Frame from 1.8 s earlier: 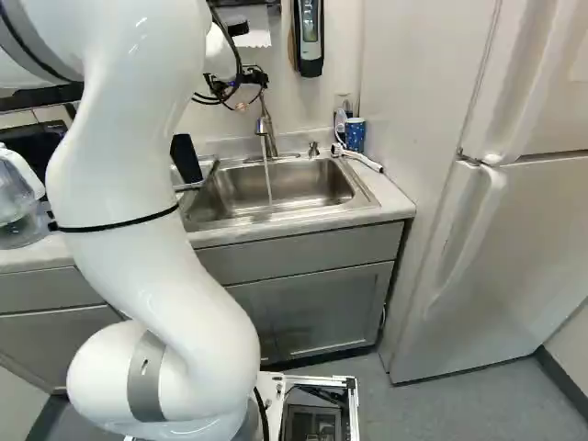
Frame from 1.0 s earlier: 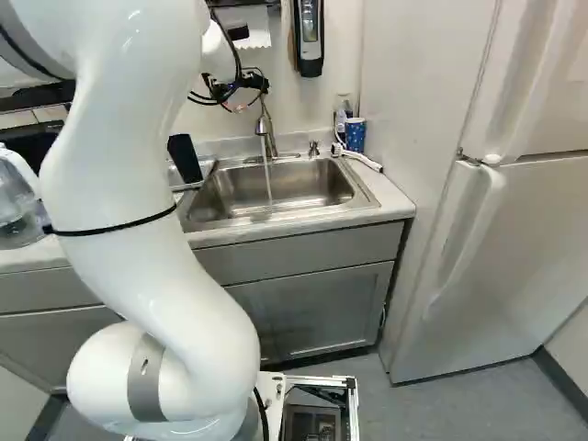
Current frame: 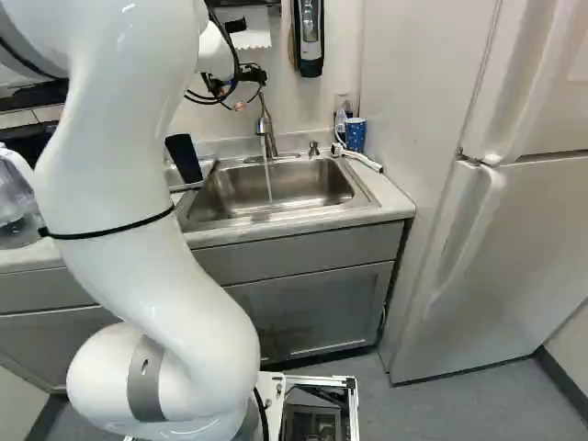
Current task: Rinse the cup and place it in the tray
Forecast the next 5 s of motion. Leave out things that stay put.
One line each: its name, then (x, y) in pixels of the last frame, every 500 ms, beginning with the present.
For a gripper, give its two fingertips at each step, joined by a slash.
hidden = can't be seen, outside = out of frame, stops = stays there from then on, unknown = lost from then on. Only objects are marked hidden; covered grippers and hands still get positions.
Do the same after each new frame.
black gripper with orange fingertips: (220, 92)/(263, 85) (218, 93)/(260, 85) (218, 92)/(261, 85) (218, 94)/(262, 87) (222, 102)/(265, 94) (226, 110)/(268, 101) (223, 111)/(266, 102) (216, 114)/(260, 105) (209, 117)/(254, 108) (207, 123)/(252, 114) (209, 132)/(253, 123)

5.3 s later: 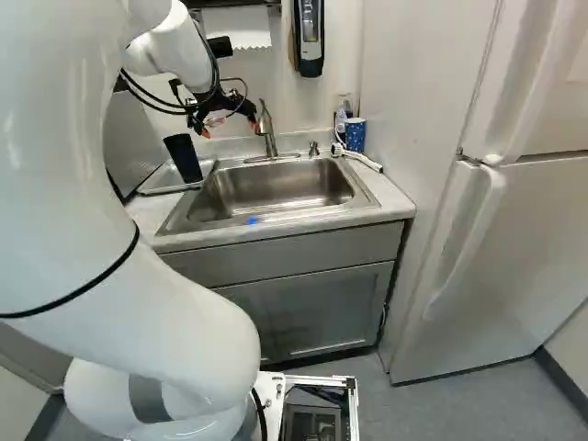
black gripper with orange fingertips: (209, 138)/(254, 128) (210, 149)/(256, 138) (222, 159)/(270, 151) (228, 161)/(275, 153) (228, 156)/(275, 148) (225, 133)/(272, 124) (221, 106)/(270, 98) (217, 81)/(267, 75) (216, 77)/(266, 71) (222, 87)/(269, 82) (223, 92)/(267, 87)

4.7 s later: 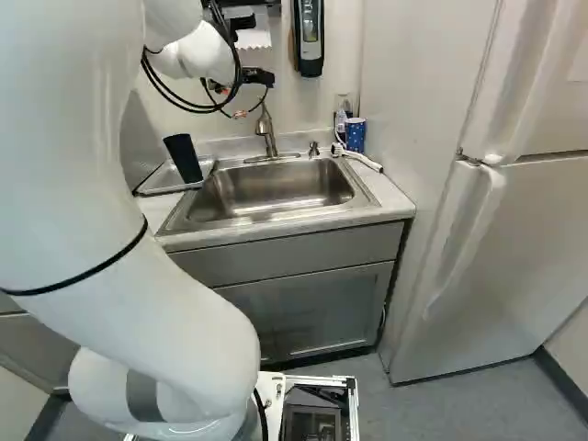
black gripper with orange fingertips: (225, 92)/(270, 86) (222, 93)/(266, 88) (220, 95)/(263, 90) (220, 98)/(262, 95) (220, 100)/(263, 98) (215, 97)/(259, 93) (204, 92)/(250, 88) (194, 94)/(242, 88) (192, 105)/(240, 99) (196, 124)/(243, 118) (198, 144)/(243, 139)

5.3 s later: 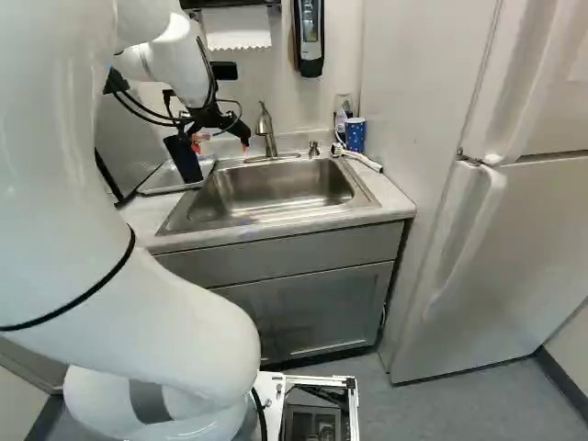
black gripper with orange fingertips: (198, 153)/(244, 152) (205, 159)/(251, 160) (211, 165)/(258, 168) (216, 170)/(264, 175) stops

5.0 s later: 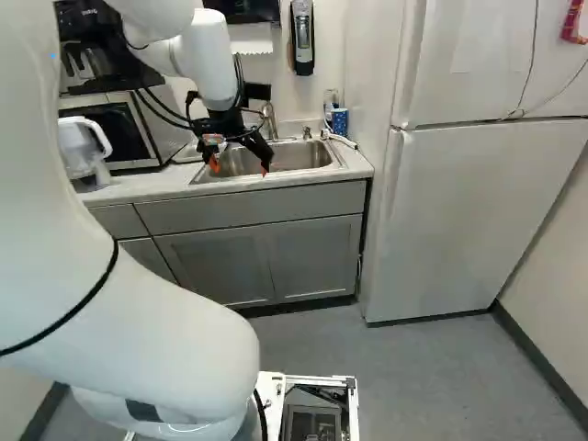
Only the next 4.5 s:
black gripper with orange fingertips: (218, 172)/(264, 176) (220, 173)/(265, 178) (223, 177)/(269, 181) (227, 179)/(275, 186) (232, 185)/(280, 191) (236, 192)/(285, 196) (241, 200)/(290, 201) (242, 210)/(292, 206) (242, 219)/(292, 210) (242, 223)/(292, 212)

